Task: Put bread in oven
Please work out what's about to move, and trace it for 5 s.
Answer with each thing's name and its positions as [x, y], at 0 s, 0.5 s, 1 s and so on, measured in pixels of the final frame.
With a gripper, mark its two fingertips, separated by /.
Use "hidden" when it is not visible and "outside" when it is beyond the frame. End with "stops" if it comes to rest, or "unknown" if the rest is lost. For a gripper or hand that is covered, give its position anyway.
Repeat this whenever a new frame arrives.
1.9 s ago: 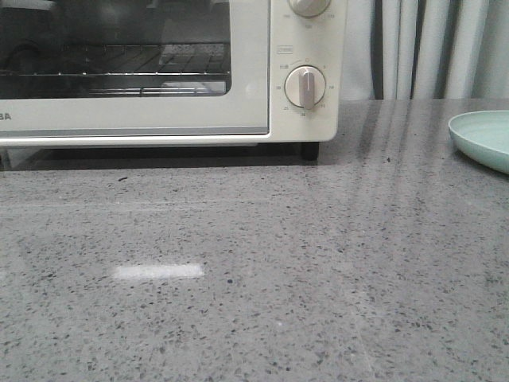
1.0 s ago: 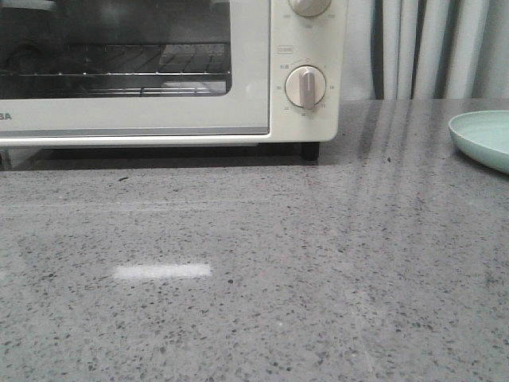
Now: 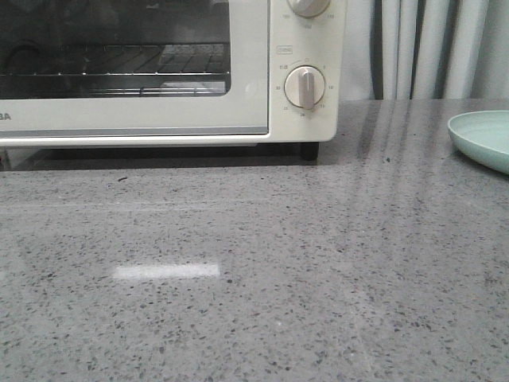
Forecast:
oven door with glass window: [132, 67] [132, 67] [132, 67] [132, 67] [132, 67] [132, 67] [132, 68] [134, 75] [134, 110] [132, 166] [134, 183]
left gripper: outside outside outside outside outside outside outside outside [41, 107]/[41, 135] [22, 193]/[11, 216] outside

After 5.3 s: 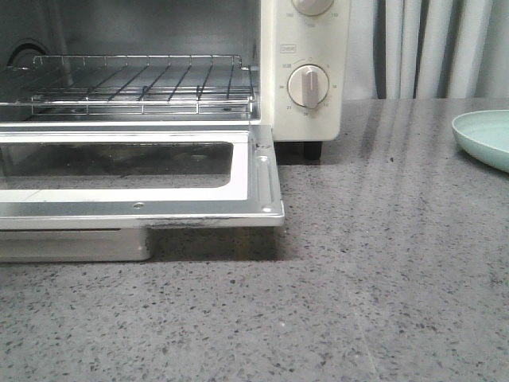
golden croissant bread: hidden hidden hidden hidden hidden hidden hidden [95, 48] [105, 38] [121, 45] [132, 55]
right gripper: outside outside outside outside outside outside outside [58, 14]/[134, 64] [71, 9]/[141, 54] [83, 9]/[148, 55] [90, 11]/[156, 39]

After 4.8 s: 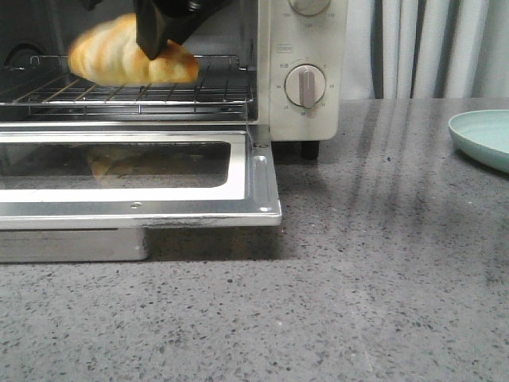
right gripper: [89, 10]/[152, 59] [91, 12]/[161, 10] outside outside outside outside outside outside outside outside outside

